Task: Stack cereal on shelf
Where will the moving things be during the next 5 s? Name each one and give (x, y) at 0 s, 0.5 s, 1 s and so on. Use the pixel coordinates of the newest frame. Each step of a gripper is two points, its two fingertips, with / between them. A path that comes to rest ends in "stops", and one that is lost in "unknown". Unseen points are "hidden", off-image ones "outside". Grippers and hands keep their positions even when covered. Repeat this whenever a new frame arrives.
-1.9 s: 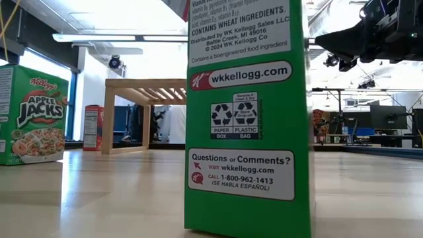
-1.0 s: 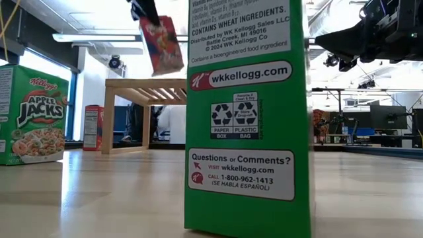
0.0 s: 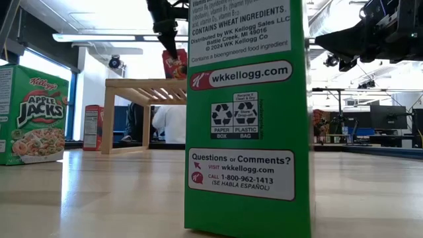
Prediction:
red Froot Loops cereal box: (176, 69) (180, 71) (179, 73) (179, 73) (180, 73) (181, 73) stops
robot's left gripper: (174, 57)/(174, 58) (174, 55)/(174, 57) (175, 50)/(176, 53) (165, 54)/(166, 54) (166, 72)/(166, 72) (166, 68)/(167, 68) (168, 76)/(169, 76) (172, 79)/(172, 78) (170, 80)/(170, 80) (176, 63)/(176, 63) (185, 56)/(185, 56)
robot's right gripper: (314, 40)/(314, 40) (314, 40)/(314, 40) (314, 40)/(314, 40) (315, 39)/(315, 39) (315, 39)/(315, 39) (315, 39)/(315, 39) (314, 43)/(314, 43) (314, 43)/(314, 43) (314, 44)/(314, 44) (312, 47)/(312, 47) (298, 40)/(298, 40)

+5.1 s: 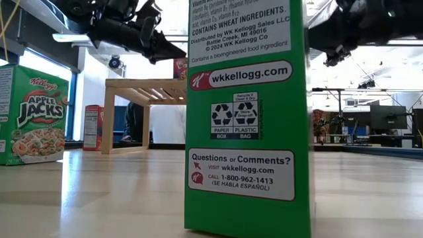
robot's left gripper: (185, 55)/(185, 55) (179, 53)/(179, 53) (176, 61)/(176, 61) (176, 61)/(176, 61) (176, 61)/(176, 61) (176, 61)/(176, 61) (176, 60)/(176, 60) (176, 54)/(176, 54) stops
robot's right gripper: (291, 40)/(291, 40) (245, 46)/(250, 60) (216, 70)/(234, 82) (220, 101)/(237, 111) (223, 96)/(228, 104) (219, 16)/(218, 23) (242, 47)/(242, 49) (239, 59)/(240, 61) (233, 57)/(235, 57) (249, 27)/(249, 27) (252, 39)/(252, 39)

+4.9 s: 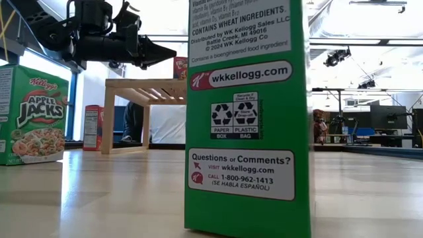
robot's right gripper: (252, 35)/(252, 36) (255, 57)/(256, 58) (259, 72)/(259, 72) (258, 79)/(258, 79) (256, 74)/(256, 74) (256, 76)/(256, 76) (252, 78)/(252, 78) (252, 74)/(252, 74) (250, 73)/(250, 73) (259, 40)/(259, 40) (289, 25)/(289, 25)

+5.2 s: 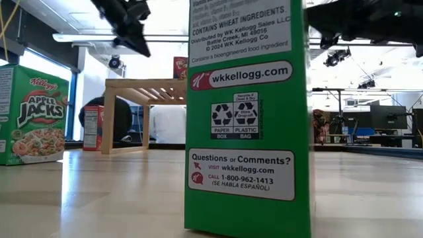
red Froot Loops cereal box: (95, 128) (95, 128) (95, 128) (95, 128) (95, 128) (98, 122) (112, 98) (137, 60) (161, 54) (172, 62) (176, 66)
robot's left gripper: (149, 57)/(149, 57) (105, 77)/(110, 76) (94, 97)/(107, 96) (96, 102)/(108, 102) (95, 110)/(108, 111) (99, 111)/(106, 112) (108, 73)/(112, 74) (129, 32)/(131, 32) (162, 41)/(160, 39) (174, 48)/(173, 48) (176, 47)/(175, 47)
robot's right gripper: (296, 14)/(296, 14) (301, 6)/(301, 6) (302, 6)/(302, 6) outside outside stops

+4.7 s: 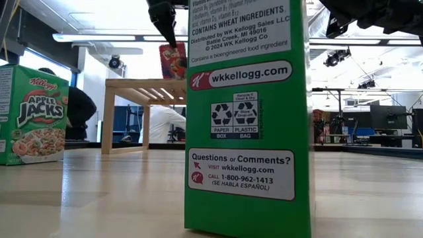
red Froot Loops cereal box: (174, 64) (177, 67) (178, 68) (179, 69) (181, 69) stops
robot's left gripper: (174, 48)/(173, 48) (176, 38)/(176, 39) (152, 52)/(153, 52) (163, 70)/(163, 70) (166, 68)/(167, 68) (161, 63)/(162, 62) (164, 64)/(164, 64) (164, 65)/(164, 65) (160, 74)/(160, 74) stops
robot's right gripper: outside outside outside outside outside outside outside outside outside/(245, 7) outside outside/(223, 8)

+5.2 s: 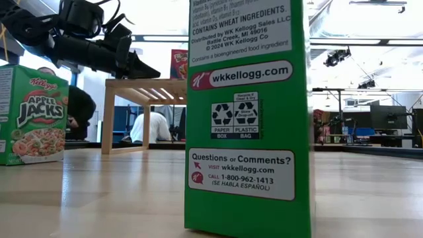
green Apple Jacks cereal box: (248, 102) (245, 102) (208, 55) (170, 7) (195, 28) (206, 50) (208, 59) (214, 66) stops
robot's left gripper: (160, 75)/(160, 75) (160, 75)/(160, 75) (159, 75)/(159, 75) (158, 73)/(158, 73) (158, 70)/(158, 70) (159, 65)/(159, 65) stops
robot's right gripper: outside/(218, 28) (286, 26)/(216, 59) (247, 3)/(216, 26) outside (200, 18)/(199, 22) (209, 37)/(209, 41) (210, 49)/(211, 52) (211, 56)/(214, 58) (207, 43)/(210, 43) (230, 50)/(230, 50) (220, 63)/(220, 63)

